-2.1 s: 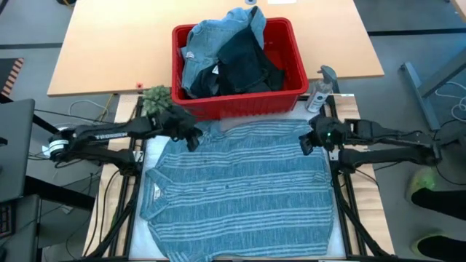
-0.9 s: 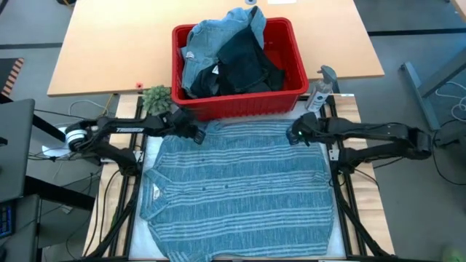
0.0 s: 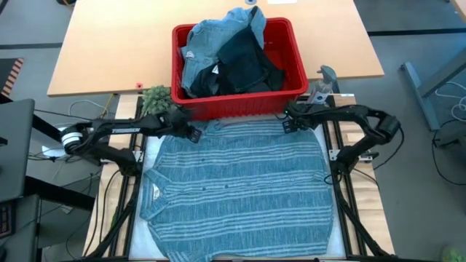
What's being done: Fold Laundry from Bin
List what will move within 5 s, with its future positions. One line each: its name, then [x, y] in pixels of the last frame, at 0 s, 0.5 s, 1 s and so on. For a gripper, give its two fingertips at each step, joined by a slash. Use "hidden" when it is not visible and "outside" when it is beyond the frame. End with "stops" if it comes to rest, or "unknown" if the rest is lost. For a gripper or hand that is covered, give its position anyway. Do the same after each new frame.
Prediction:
blue striped shirt: [240, 191] [240, 191] [240, 191] [240, 191] [240, 193] [240, 196] [240, 199] [240, 203] [240, 206] stops
robot's left gripper: [190, 127]/[195, 129] [192, 134]/[195, 136] [193, 137]/[193, 137] [195, 129]/[195, 129] [194, 124]/[194, 124] [193, 133]/[193, 133] [193, 145]/[193, 145] [192, 160]/[192, 160] [189, 167]/[189, 167] [191, 174]/[192, 175] [193, 176]/[195, 182]
robot's right gripper: [297, 129]/[308, 126] [297, 130]/[304, 127] [299, 132]/[299, 132] [300, 126]/[300, 126] [299, 124]/[299, 124] [302, 132]/[302, 132] [303, 147]/[303, 147] [307, 157]/[307, 157] [311, 163]/[313, 163] [307, 170]/[312, 168] [297, 171]/[305, 162]

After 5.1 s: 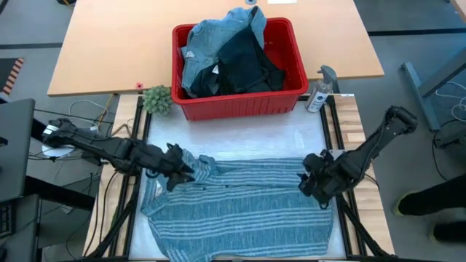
robot's left gripper: [195, 171]/[195, 178] [204, 163]/[203, 169] [220, 164]/[219, 170] [219, 166]/[218, 172] [217, 167]/[216, 173] [216, 166]/[215, 173] [214, 167]/[213, 174] [214, 168]/[212, 174] [214, 168]/[212, 174] [215, 170]/[213, 176] [214, 162]/[210, 169]
robot's right gripper: [297, 174]/[303, 165] [303, 173]/[305, 163] [304, 176]/[304, 165] [300, 173]/[301, 163] [301, 173]/[302, 167] [299, 167]/[299, 167] [301, 177]/[301, 176] [306, 184]/[306, 183] [306, 192]/[307, 191] [299, 198]/[303, 191] [295, 193]/[299, 186]

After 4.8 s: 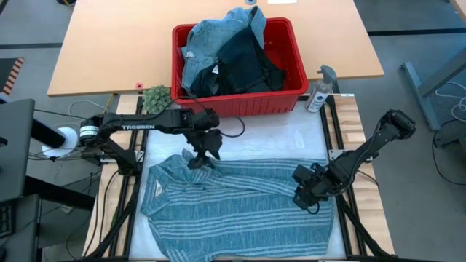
robot's left gripper: [219, 160]/[215, 168] [215, 165]/[211, 172] [212, 163]/[210, 168] [214, 173]/[214, 173] [213, 193]/[213, 193] [215, 194]/[215, 194] [206, 198]/[205, 204] [212, 167]/[213, 177] [188, 163]/[191, 167] [182, 171]/[184, 175] [177, 166]/[177, 166]
robot's right gripper: [295, 193]/[299, 185] [295, 193]/[299, 186] [294, 194]/[298, 187] [292, 194]/[296, 187] [286, 195]/[289, 188] [282, 193]/[286, 185] [282, 189]/[287, 180] [280, 184]/[285, 175] [280, 184]/[285, 175] [279, 183]/[285, 175] [276, 171]/[283, 164]

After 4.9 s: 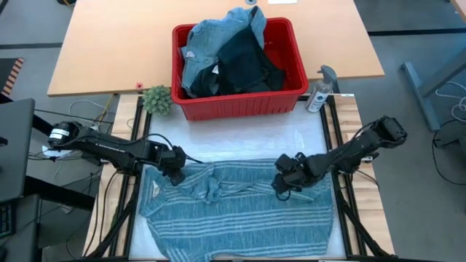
blue striped shirt: [239, 209] [238, 208] [238, 207] [237, 207] [237, 207] [237, 207] [237, 207] [237, 200] [237, 194] [234, 191] [232, 191]
robot's left gripper: [180, 168]/[180, 169] [176, 164]/[176, 164] [176, 159]/[176, 159] [183, 154]/[183, 154] [173, 157]/[176, 160] [174, 159]/[177, 163] [177, 165]/[178, 166] [170, 168]/[170, 168] [169, 159]/[169, 159] [163, 159]/[163, 159] [181, 155]/[183, 158]
robot's right gripper: [276, 174]/[283, 167] [276, 166]/[281, 163] [293, 157]/[294, 157] [289, 150]/[289, 149] [278, 160]/[280, 159] [277, 165]/[278, 164] [286, 167]/[287, 167] [290, 157]/[290, 157] [294, 148]/[294, 148] [284, 141]/[284, 141] [264, 151]/[267, 147]

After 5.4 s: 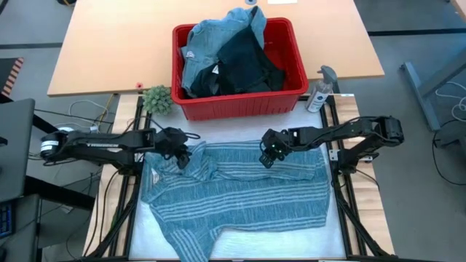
robot's left gripper: [189, 148]/[192, 153] [194, 150]/[197, 156] [195, 153]/[195, 153] [195, 143]/[196, 143] [199, 145]/[201, 151] [199, 146]/[201, 151] [201, 149]/[201, 150] [198, 146]/[198, 146] [204, 140]/[204, 143] [202, 139]/[205, 148] [202, 147]/[204, 152]

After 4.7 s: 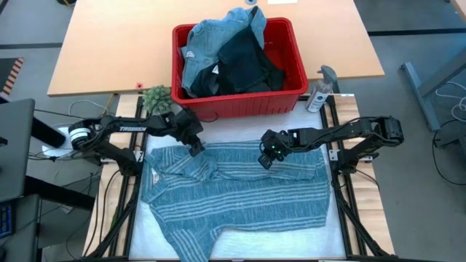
robot's left gripper: [201, 140]/[205, 148] [200, 147]/[201, 149] [199, 148]/[199, 148] [182, 158]/[182, 158] [179, 159]/[179, 159] [178, 161]/[179, 162] [176, 160]/[177, 161] [176, 159]/[178, 160] [176, 158]/[178, 160] [172, 151]/[172, 151] [177, 158]/[178, 158]
robot's right gripper: [261, 153]/[264, 150] [261, 153]/[264, 149] [261, 153]/[264, 149] [261, 153]/[264, 150] [249, 157]/[251, 153] [219, 165]/[222, 156] [209, 169]/[213, 161] [209, 173]/[212, 165] [209, 168]/[210, 168] [209, 159]/[209, 158] [215, 161]/[215, 161]

